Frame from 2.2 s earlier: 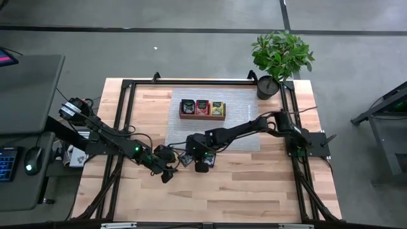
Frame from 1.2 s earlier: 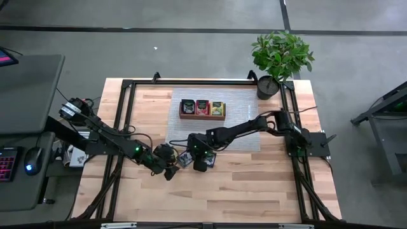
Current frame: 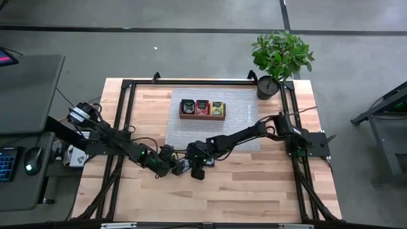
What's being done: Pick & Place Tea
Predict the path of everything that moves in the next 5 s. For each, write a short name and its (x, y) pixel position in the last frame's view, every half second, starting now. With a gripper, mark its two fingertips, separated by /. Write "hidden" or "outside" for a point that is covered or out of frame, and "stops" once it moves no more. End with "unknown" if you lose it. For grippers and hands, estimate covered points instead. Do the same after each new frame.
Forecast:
black tea bag: (184, 165) (184, 164) (184, 164) (184, 155) (180, 133) (178, 110) (178, 106) (181, 107) stops
robot's left gripper: (178, 165)/(185, 168) (181, 166)/(182, 166) (181, 167)/(181, 167) (181, 159)/(181, 159) (179, 136)/(179, 136) (174, 108)/(174, 108) (181, 101)/(181, 101) (184, 103)/(184, 103) (184, 103)/(184, 103) (184, 102)/(184, 102) (185, 97)/(183, 102)
robot's right gripper: (191, 166)/(191, 166) (191, 166)/(191, 166) (192, 167)/(192, 167) (196, 159)/(196, 159) (211, 162)/(211, 162) (219, 158)/(219, 158) (230, 146)/(230, 146) (244, 138)/(244, 138) stops

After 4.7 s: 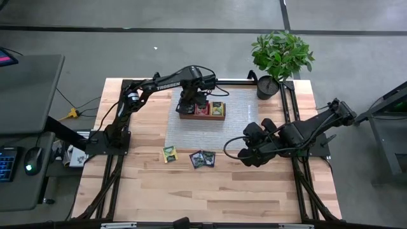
robot's left gripper: (185, 101)/(184, 103) (184, 95)/(182, 100) (190, 94)/(188, 99) (203, 102)/(203, 102) (204, 106)/(204, 106) (198, 102)/(198, 102) (197, 100)/(197, 100) (196, 103)/(196, 103) (193, 107)/(193, 107) (196, 100)/(196, 100) (192, 115)/(192, 115)
robot's right gripper: (244, 139)/(244, 138) (244, 138)/(244, 138) (244, 138)/(244, 138) (244, 138)/(244, 138) (244, 138)/(244, 138) (244, 138)/(244, 138) (244, 138)/(244, 138) (244, 138)/(244, 138) (244, 138)/(244, 138) (244, 137)/(244, 137) (240, 146)/(240, 146)

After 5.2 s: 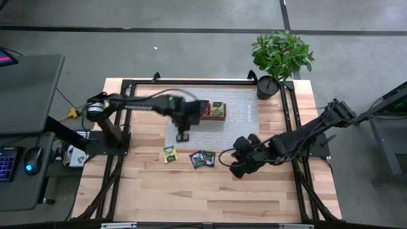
robot's left gripper: (189, 127)/(189, 127) (192, 157)/(192, 157) (195, 156)/(195, 156) (193, 158)/(193, 158) (193, 159)/(193, 159) (193, 158)/(193, 158) (193, 158)/(193, 158) (195, 159)/(195, 159) stops
robot's right gripper: (232, 154)/(232, 154) (213, 158)/(213, 158) (207, 168)/(207, 168) (207, 169)/(207, 169) (209, 165)/(209, 164) (206, 162)/(210, 159) (207, 164)/(211, 161) (204, 165)/(208, 163) (206, 167)/(208, 166) stops

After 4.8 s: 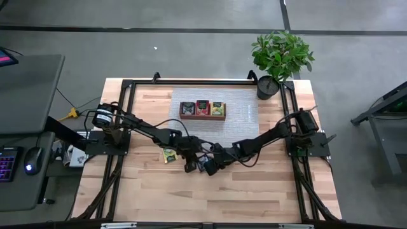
black tea bag: (203, 162) (203, 162) (209, 155) (228, 139) (221, 140) (217, 136) (215, 135) (215, 134) (214, 132) (215, 126) (220, 118)
robot's left gripper: (197, 161)/(197, 161) (194, 158)/(194, 158) (192, 152)/(192, 152) (201, 140)/(201, 140) (207, 131)/(206, 138) (215, 128)/(214, 138) (216, 132)/(216, 141) (214, 135)/(214, 137) (214, 134)/(214, 134) (212, 129)/(212, 129) (215, 117)/(215, 117)
robot's right gripper: (207, 169)/(207, 169) (207, 170)/(207, 170) (215, 162)/(215, 162) (237, 143)/(237, 143) (234, 140)/(234, 140) (228, 137)/(228, 137) (226, 136)/(226, 136) (226, 136)/(226, 136) (226, 133)/(227, 132) (234, 127)/(236, 122) (225, 134)/(227, 129)

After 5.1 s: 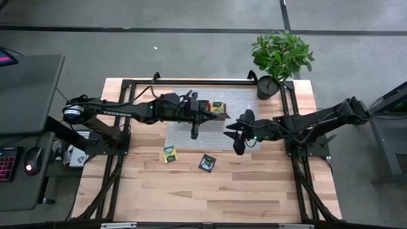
black tea bag: (221, 116) (220, 111) (218, 108) (217, 105) (217, 104) (216, 104) (216, 105) (218, 114) (220, 119) stops
robot's left gripper: (217, 116)/(217, 116) (218, 112)/(218, 112) (213, 105)/(213, 105) (213, 105)/(213, 105) (213, 105)/(213, 105) (213, 104)/(213, 106) (214, 107)/(212, 113) (218, 110)/(216, 117) (217, 112)/(216, 118) (217, 112)/(216, 118) (217, 116)/(216, 118)
robot's right gripper: (224, 133)/(226, 128) (221, 121)/(223, 115) (228, 107)/(230, 100) (213, 109)/(215, 102) (214, 106)/(214, 104) (214, 104)/(214, 104) (219, 107)/(219, 107) (218, 117)/(218, 116) (226, 120)/(226, 120) (220, 124)/(220, 124) (220, 123)/(220, 123)

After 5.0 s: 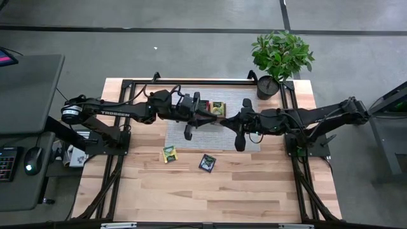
black tea bag: (218, 122) (218, 120) (219, 120) (204, 101) (190, 102) (188, 104) (188, 106) stops
robot's left gripper: (217, 116)/(216, 118) (217, 116)/(217, 116) (217, 115)/(217, 115) (201, 97)/(201, 97) (187, 99)/(187, 99) (187, 101)/(187, 101) (186, 101)/(186, 101) (187, 102)/(187, 102) (187, 102)/(187, 103) (187, 95)/(188, 99) (193, 105)/(193, 109)
robot's right gripper: (220, 123)/(220, 123) (220, 122)/(220, 122) (221, 125)/(224, 118) (234, 133)/(238, 125) (234, 134)/(239, 127) (234, 134)/(238, 127) (234, 134)/(238, 127) (234, 134)/(238, 127) (234, 134)/(238, 127) (233, 137)/(237, 129) (231, 143)/(234, 135)

